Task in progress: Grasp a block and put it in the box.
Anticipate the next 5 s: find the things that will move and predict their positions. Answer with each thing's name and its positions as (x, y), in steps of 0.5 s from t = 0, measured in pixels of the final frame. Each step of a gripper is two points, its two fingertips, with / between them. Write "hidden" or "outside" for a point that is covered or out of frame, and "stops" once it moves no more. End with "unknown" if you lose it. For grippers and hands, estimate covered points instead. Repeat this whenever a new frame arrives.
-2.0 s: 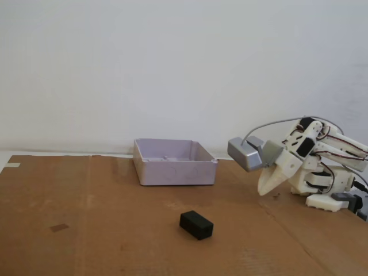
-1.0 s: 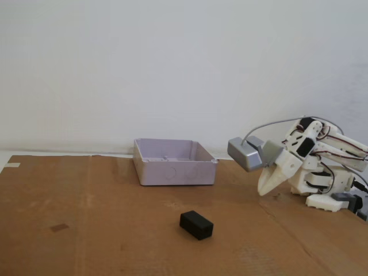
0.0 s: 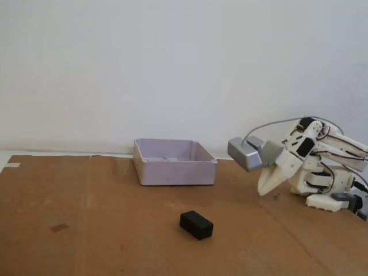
gripper: (257, 193)/(257, 193) (257, 193)/(257, 193) (257, 193)/(257, 193) (254, 190)/(254, 190) (258, 193)/(258, 193) (243, 177)/(243, 177) (235, 168)/(235, 168) (224, 164)/(224, 164) (219, 162)/(219, 162) (212, 159)/(212, 159) (202, 161)/(202, 161)

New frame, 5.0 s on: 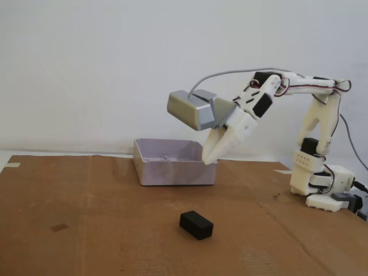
gripper: (202, 161)/(202, 161) (203, 169)/(203, 169) (204, 169)/(204, 169) (206, 181)/(206, 181) (206, 198)/(206, 198) (195, 209)/(195, 209) (195, 208)/(195, 208) (195, 205)/(195, 205) (196, 207)/(196, 207) (192, 205)/(185, 202) (192, 204)/(164, 193)

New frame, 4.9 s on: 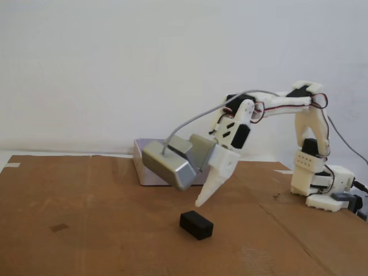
gripper: (192, 205)/(166, 194) (200, 210)/(172, 199) (205, 213)/(175, 202) (207, 211)/(168, 196) (213, 225)/(174, 215) (210, 231)/(170, 222) (203, 226)/(163, 216) (204, 233)/(164, 226) (204, 233)/(164, 226) (200, 235)/(159, 226) (200, 235)/(159, 226)

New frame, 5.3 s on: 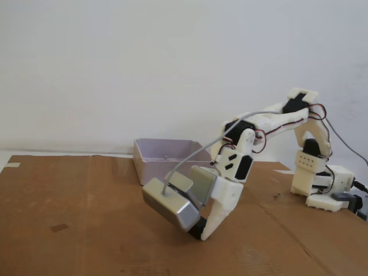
black block: (194, 225) (194, 225) (194, 225) (194, 225) (194, 225) (194, 225) (194, 226) (192, 226) (190, 226) (185, 220) (174, 205)
gripper: (200, 236)/(159, 226) (200, 236)/(160, 227) (199, 239)/(169, 232) (199, 239)/(169, 232) (198, 239)/(173, 233) (198, 239)/(172, 233) (198, 239)/(172, 233) (194, 236)/(171, 229) (194, 235)/(171, 228) (189, 229)/(166, 219) (177, 212)/(154, 197)

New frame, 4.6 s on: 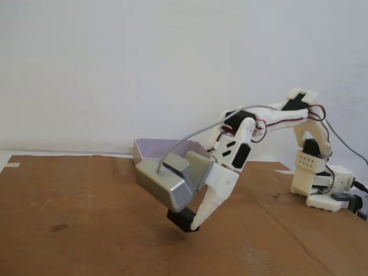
black block: (183, 218) (171, 200) (156, 174) (144, 152) (145, 149) (150, 147) (150, 130) (156, 129) (163, 126) (170, 134) (177, 148)
gripper: (188, 227)/(164, 216) (172, 204)/(149, 187) (154, 177)/(133, 155) (143, 155)/(124, 131) (145, 155)/(125, 133) (147, 151)/(127, 133) (145, 130)/(129, 111) (153, 134)/(136, 117) (158, 127)/(143, 112) (164, 136)/(147, 122) (171, 152)/(153, 141)

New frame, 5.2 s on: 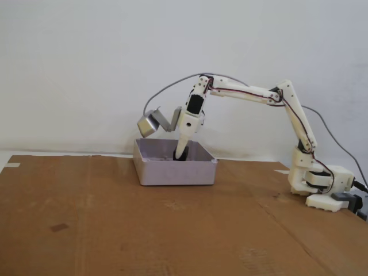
black block: (181, 154) (179, 162) (172, 158) (172, 157) (173, 159) (173, 163) stops
gripper: (174, 157)/(156, 147) (172, 166)/(154, 156) (165, 160)/(149, 147) (165, 160)/(149, 147) (167, 162)/(150, 150) (167, 162)/(148, 148) (168, 161)/(144, 144) (166, 163)/(142, 146) (156, 149)/(133, 128) (146, 122)/(127, 95) (142, 102)/(125, 70)

